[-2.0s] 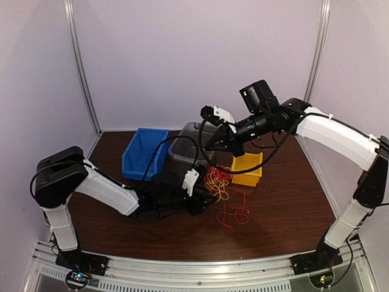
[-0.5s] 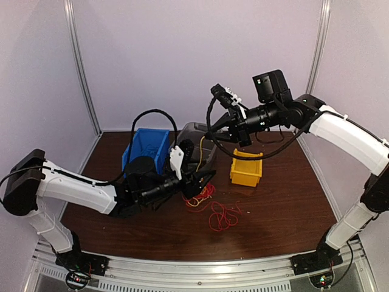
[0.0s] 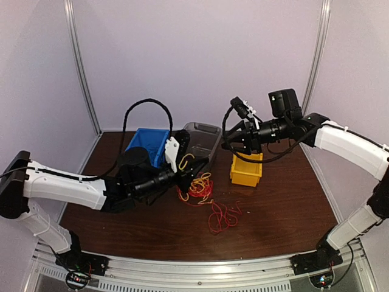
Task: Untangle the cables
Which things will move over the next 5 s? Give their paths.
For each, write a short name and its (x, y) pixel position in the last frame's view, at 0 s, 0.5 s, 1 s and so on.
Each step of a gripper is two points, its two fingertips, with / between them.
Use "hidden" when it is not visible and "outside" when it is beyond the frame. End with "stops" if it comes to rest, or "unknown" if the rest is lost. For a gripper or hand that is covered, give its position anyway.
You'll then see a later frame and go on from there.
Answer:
yellow cable: (196, 181) (185, 178) (181, 174) (177, 171) (170, 167) (157, 157) (126, 143) (108, 150) (118, 161) (150, 188) (160, 183)
yellow cable: (199, 189) (189, 187) (185, 184) (180, 180) (174, 174) (165, 166) (139, 152) (119, 160) (131, 173) (148, 197) (161, 192)
red cable: (222, 216) (199, 220) (199, 220) (198, 219) (197, 218) (194, 215) (181, 209) (155, 201) (171, 203) (156, 218) (165, 219)
red cable: (196, 189) (188, 187) (181, 183) (178, 181) (177, 176) (177, 167) (165, 159) (168, 164) (179, 182) (147, 205) (162, 201)
robot's left gripper: (207, 160)/(208, 160) (198, 152)/(198, 152) (191, 146)/(191, 146) (186, 143)/(186, 143) (182, 144)/(182, 144) (150, 121)/(150, 121) (101, 98)/(101, 98) (46, 82)/(46, 82) (89, 89)/(89, 89) (161, 129)/(161, 129) (162, 112)/(162, 112)
robot's right gripper: (222, 147)/(223, 140) (205, 180)/(203, 167) (192, 184)/(196, 167) (193, 171)/(197, 156) (192, 178)/(192, 178) (232, 179)/(232, 179) (261, 176)/(261, 176) (302, 183)/(302, 183) (299, 179)/(304, 175) (252, 162)/(253, 151) (195, 172)/(195, 160)

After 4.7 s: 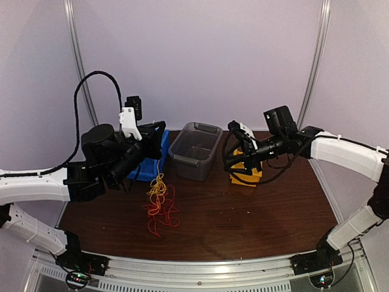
yellow cable: (157, 188) (162, 178) (167, 169) (152, 157) (138, 137) (52, 138) (111, 152) (126, 169) (168, 166) (174, 147) (184, 104)
yellow cable: (157, 196) (164, 189) (172, 182) (208, 174) (233, 172) (244, 186) (251, 191) stops
red cable: (163, 219) (168, 219) (173, 219) (185, 212) (194, 212) (211, 208) (219, 204) stops
red cable: (159, 204) (164, 199) (169, 193) (202, 187) (218, 179) (251, 195) (261, 203) stops
robot's left gripper: (164, 124)/(164, 124) (162, 106)/(162, 106) (157, 96)/(157, 96) (98, 98)/(98, 98) (44, 73)/(44, 73) (13, 56)/(13, 56) (70, 65)/(70, 65) (109, 76)/(109, 76) (153, 92)/(153, 92) (175, 55)/(175, 55) (176, 24)/(176, 24)
robot's right gripper: (224, 169)/(225, 158) (180, 178)/(181, 165) (172, 177)/(172, 177) (247, 161)/(247, 161) (272, 177)/(272, 177) (297, 183)/(297, 183) (285, 187)/(285, 174) (258, 154)/(259, 142) (212, 150)/(213, 138) (207, 171)/(209, 160) (241, 172)/(244, 165)

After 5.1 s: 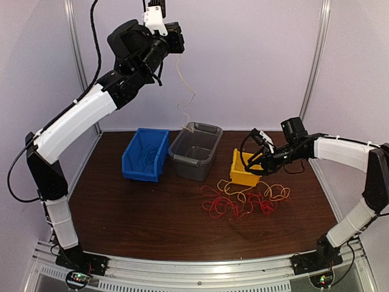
yellow cable: (186, 97) (191, 119) (194, 142) (194, 151) (194, 151) hidden (194, 151) stops
red cable: (220, 204) (220, 204) (220, 204) (220, 204) (220, 204) (220, 204) (220, 204) (220, 204) (217, 206) (205, 213) (199, 213)
red cable: (260, 204) (260, 204) (260, 204) (260, 204) (260, 204) (260, 204) (260, 204) (260, 204) (259, 205) (251, 211) (246, 214)
robot's left gripper: (178, 26)/(178, 26) (191, 57)/(191, 57) (184, 79)/(189, 79) (184, 91)/(196, 92) (182, 103)/(196, 107) (204, 147)/(217, 157) (214, 174)/(229, 185) (217, 180)/(230, 189) (215, 198)/(226, 209) (187, 211)/(198, 221) (158, 188)/(173, 198)
robot's right gripper: (245, 170)/(248, 163) (252, 165)/(255, 157) (252, 165)/(255, 158) (252, 166)/(255, 158) (252, 166)/(255, 158) (253, 166)/(257, 158) (255, 167)/(259, 159) (256, 167)/(260, 159) (262, 164)/(268, 156) (267, 178)/(272, 169) (267, 177)/(272, 167)

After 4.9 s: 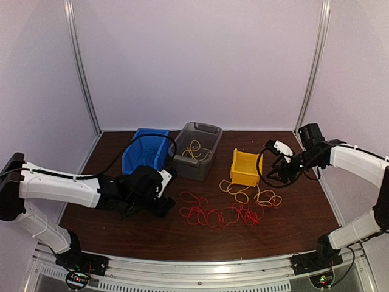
yellow cable: (251, 195) (251, 195) (251, 195) (248, 195) (244, 196) (244, 196) (244, 196) (245, 196) (245, 197) (242, 178) (234, 154)
red cable: (199, 213) (199, 213) (199, 214) (196, 216) (189, 218) stops
red cable: (246, 214) (246, 214) (246, 214) (242, 215) (234, 217) (234, 217) (234, 217) (234, 217) (234, 217) (232, 216) (231, 214)
robot's left gripper: (161, 194)/(174, 204) (190, 176)/(205, 188) (206, 205)/(217, 217) (189, 216)/(198, 229) (181, 208)/(192, 222) (208, 177)/(220, 186) (236, 188)/(248, 195) (239, 193)/(248, 196) (243, 196)/(245, 197) (246, 177)/(246, 177) (236, 121)/(236, 121)
robot's right gripper: (267, 177)/(272, 167) (261, 181)/(265, 174) (257, 191)/(261, 184) (251, 197)/(252, 193) (244, 174)/(244, 174) (253, 182)/(255, 175) (267, 178)/(272, 171) stops

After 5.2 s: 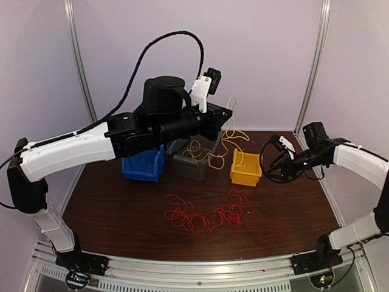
yellow cable: (229, 141) (228, 146) (228, 151) (226, 153) (223, 158) (224, 159) (227, 171) (230, 167) (230, 158) (234, 161) (236, 150)
robot's left gripper: (230, 113)/(230, 113) (224, 131)/(225, 132) (225, 137)/(225, 137) (225, 130)/(226, 130) (223, 133)/(224, 133) (211, 137)/(227, 142) (215, 161)/(227, 168) (220, 155)/(229, 167) (193, 146)/(206, 163) (227, 160)/(232, 170) (219, 151)/(219, 151)
robot's right gripper: (266, 174)/(270, 166) (262, 140)/(262, 127) (240, 154)/(240, 141) (234, 155)/(234, 147) (235, 156)/(235, 155) (236, 141)/(236, 141) (241, 135)/(241, 135) (245, 135)/(245, 135) (247, 125)/(247, 125) (248, 124)/(248, 124) (264, 113)/(268, 110)

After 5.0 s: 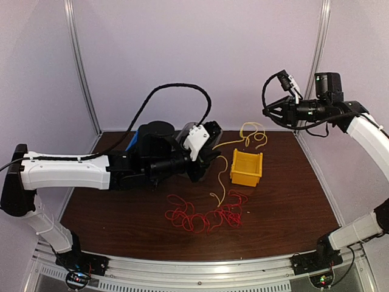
yellow cable: (237, 151) (212, 138) (218, 139) (210, 126) (190, 128) (184, 123) (184, 103) (193, 113) (199, 134) (200, 146) (200, 152)
robot's left gripper: (219, 153)/(220, 153) (223, 113)/(223, 113) (221, 109)/(221, 109) (203, 95)/(203, 95) (191, 86)/(191, 86) (178, 77)/(178, 77) (182, 64)/(182, 64) (193, 79)/(193, 79) (195, 91)/(195, 91) (196, 109)/(205, 108) (194, 112)/(210, 112)
robot's right gripper: (263, 112)/(267, 109) (254, 148)/(257, 138) (237, 149)/(236, 137) (219, 165)/(216, 153) (204, 164)/(204, 164) (217, 175)/(218, 173) (239, 173)/(240, 171) (262, 154)/(266, 149) (266, 155)/(271, 148) stops

